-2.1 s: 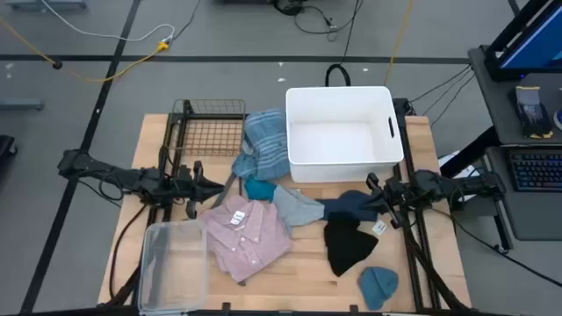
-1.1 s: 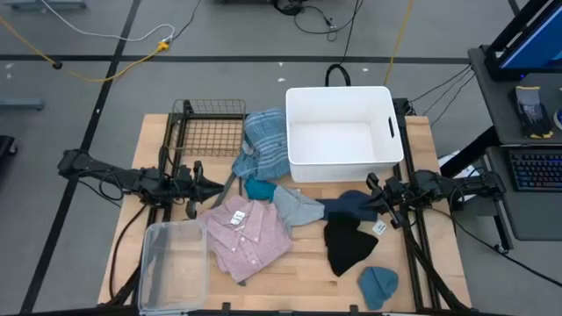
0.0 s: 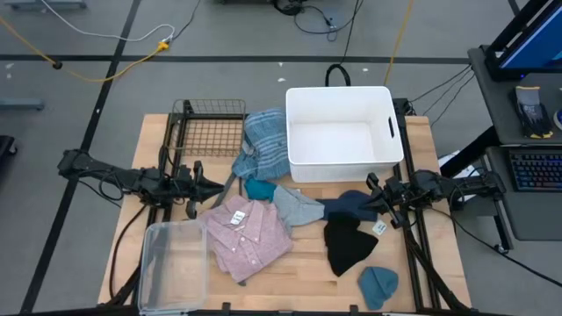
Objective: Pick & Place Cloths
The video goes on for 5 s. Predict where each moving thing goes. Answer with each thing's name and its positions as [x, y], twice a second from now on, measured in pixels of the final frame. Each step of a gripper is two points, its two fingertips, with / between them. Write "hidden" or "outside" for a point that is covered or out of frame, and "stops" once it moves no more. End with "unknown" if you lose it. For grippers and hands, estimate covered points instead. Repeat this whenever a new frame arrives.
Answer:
robot's left gripper: [225, 188]/[225, 191] [225, 188]/[225, 191] [222, 175]/[222, 178] [214, 156]/[213, 158] [243, 163]/[244, 165] [262, 173]/[263, 176] [265, 184]/[266, 186] [264, 200]/[266, 204] [252, 212]/[257, 227] [251, 228]/[257, 242] [248, 226]/[257, 238]
robot's right gripper: [359, 209]/[359, 209] [359, 209]/[359, 209] [359, 209]/[359, 209] [359, 209]/[359, 208] [359, 208]/[359, 208] [359, 208]/[359, 208] [359, 208]/[359, 208] [359, 207]/[359, 207] [355, 195]/[355, 195] stops

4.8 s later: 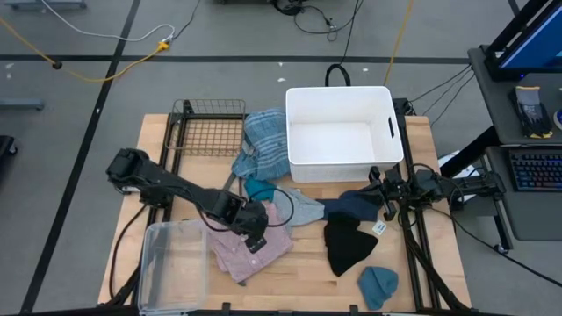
pink button-up shirt: [246, 237] [247, 237] [248, 236] [249, 236] [265, 234] [290, 215] [274, 218] [260, 225] [290, 184] [295, 130] [319, 107]
robot's left gripper: [249, 226]/[258, 239] [247, 227]/[255, 240] [255, 233]/[256, 235] [260, 235]/[261, 236] [267, 226]/[268, 227] [278, 209]/[278, 210] [257, 215]/[256, 216] [240, 224]/[239, 226] [275, 177]/[275, 179] [279, 120]/[279, 121] [308, 101]/[309, 102]

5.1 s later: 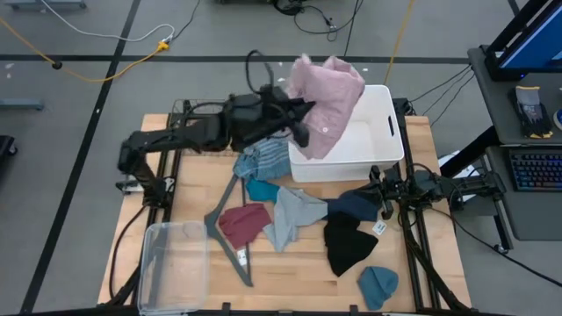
pink button-up shirt: [325, 104] [341, 104] [343, 117] [342, 140] [335, 145] stops
robot's left gripper: [313, 98]/[313, 99] [337, 96]/[337, 97] [338, 109]/[338, 110] [337, 133]/[338, 136] [336, 130]/[338, 140] [317, 113]/[321, 127] [273, 155]/[277, 163] [264, 201]/[264, 202] [263, 210]/[264, 211] [253, 219]/[254, 221] [248, 216]/[250, 218]
robot's right gripper: [354, 194]/[354, 193] [362, 215]/[362, 214] stops

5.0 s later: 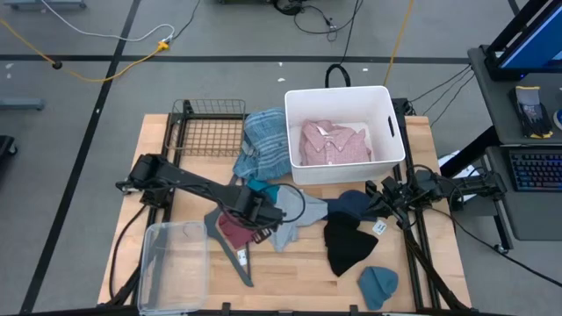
robot's left gripper: [248, 216]/[250, 218] [257, 216]/[261, 230] [254, 227]/[258, 241] [239, 237]/[244, 251] [234, 242]/[239, 256] [230, 242]/[236, 255] [232, 243]/[238, 256] [235, 248]/[237, 252] [241, 240]/[241, 240] [248, 222]/[248, 222] [252, 188]/[252, 188]

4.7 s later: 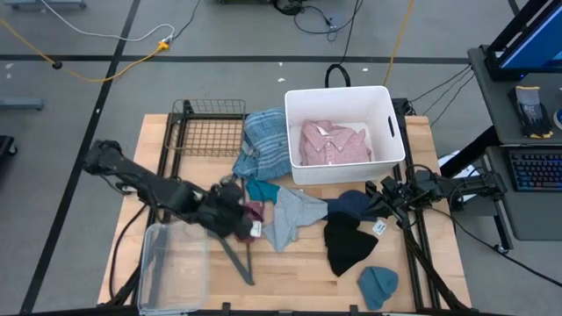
maroon cloth with tag: [248, 220] [252, 213] [257, 206] [262, 199] [264, 203] [266, 207] [250, 194] [240, 180] [236, 189] [230, 200] [217, 225]
robot's left gripper: [250, 209]/[250, 209] [255, 182]/[255, 182] [256, 178]/[256, 178] [256, 178]/[256, 178] [255, 186]/[255, 186] [260, 190]/[260, 190] [243, 169]/[243, 169] [222, 154]/[222, 154] [219, 161]/[219, 161] [213, 170]/[213, 170] [193, 213]/[193, 213]
robot's right gripper: [362, 215]/[361, 215] [361, 215]/[361, 215] [361, 214]/[361, 214] [359, 210]/[359, 210] [359, 211]/[359, 210] [359, 211]/[359, 210] [359, 211]/[359, 210] [359, 210]/[359, 210] [357, 205]/[356, 205] stops

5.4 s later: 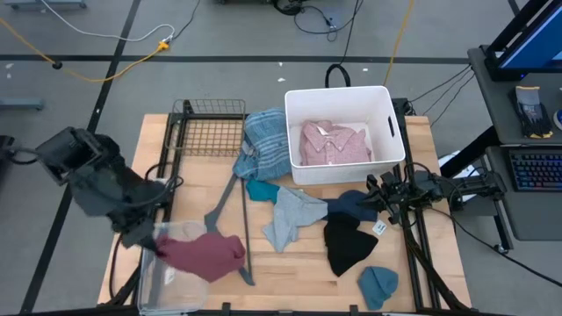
maroon cloth with tag: [202, 255] [174, 271] [161, 274] [154, 273] [174, 266] [180, 266] [185, 266] stops
robot's left gripper: [157, 252]/[157, 252] [105, 286]/[105, 286] [53, 291]/[53, 291] [110, 285]/[110, 285] [176, 255]/[176, 255] [176, 260]/[176, 260] [180, 263]/[180, 263] [183, 261]/[185, 263] [167, 269]/[175, 278] [224, 235]/[227, 238] [293, 221]/[293, 221]

